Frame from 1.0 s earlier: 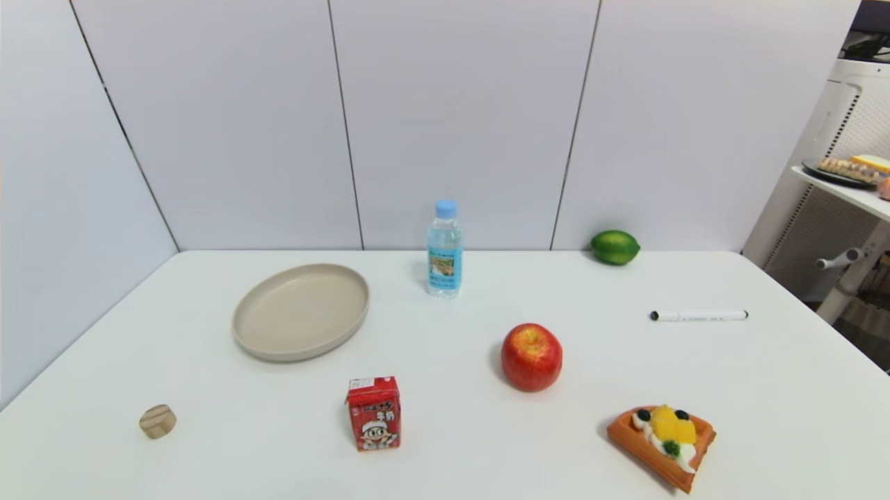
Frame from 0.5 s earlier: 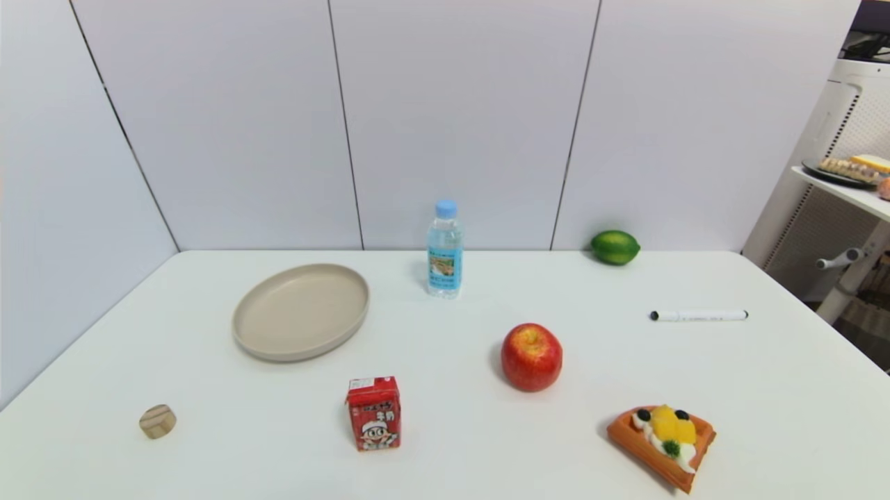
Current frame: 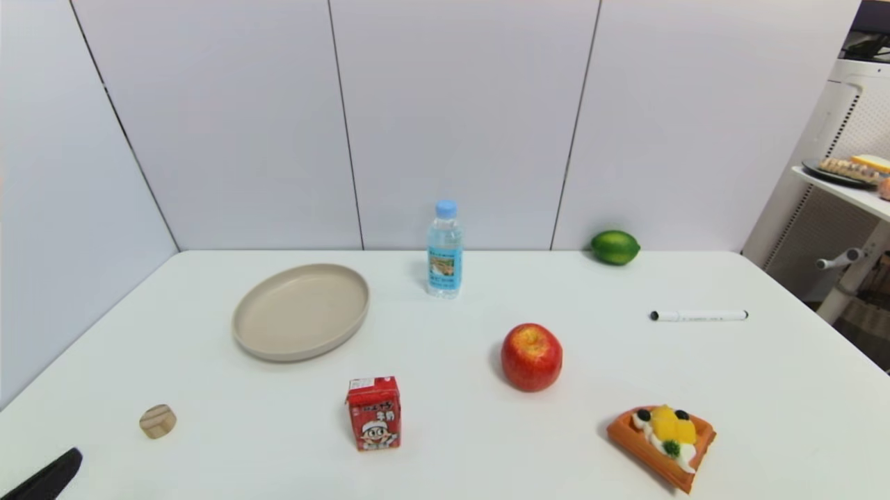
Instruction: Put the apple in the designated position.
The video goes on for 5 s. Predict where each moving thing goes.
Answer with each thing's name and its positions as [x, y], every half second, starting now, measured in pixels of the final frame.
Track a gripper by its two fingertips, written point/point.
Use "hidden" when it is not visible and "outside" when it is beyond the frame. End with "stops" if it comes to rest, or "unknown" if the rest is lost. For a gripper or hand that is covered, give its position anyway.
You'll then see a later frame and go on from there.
red apple: [531, 357] [531, 357] [531, 357] [531, 357] [531, 357] [531, 356] [527, 344] [496, 317] [439, 284] [408, 271] [407, 281]
robot's left gripper: outside/[57, 470] [265, 247]/[326, 315] [464, 241]/[516, 297] [510, 293]/[560, 347] [513, 320]/[561, 372] [517, 334]/[554, 375] [521, 336]/[554, 374] [489, 280]/[523, 313] [402, 253]/[434, 279] [402, 256]/[432, 278] [401, 269]/[429, 289]

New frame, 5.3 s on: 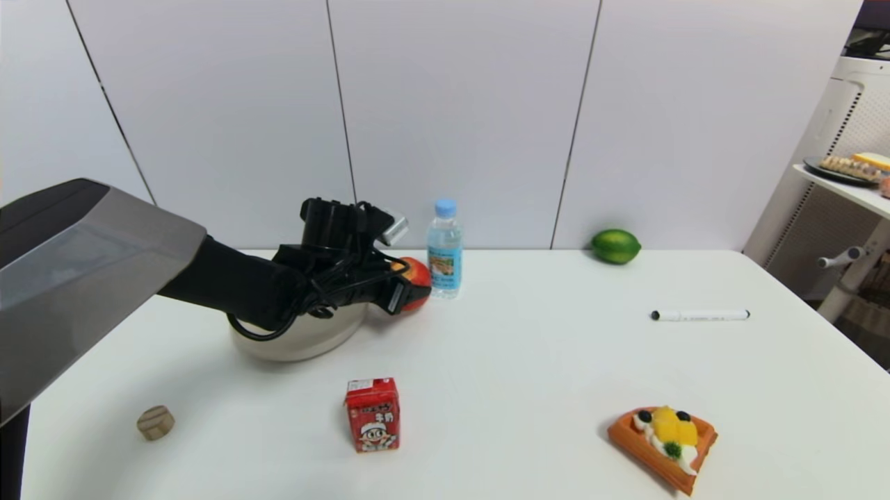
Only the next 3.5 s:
robot's left gripper: [395, 271]/[424, 290] [391, 276]/[422, 298] [385, 268]/[423, 295] [285, 268]/[338, 309] outside/[87, 461] outside outside outside

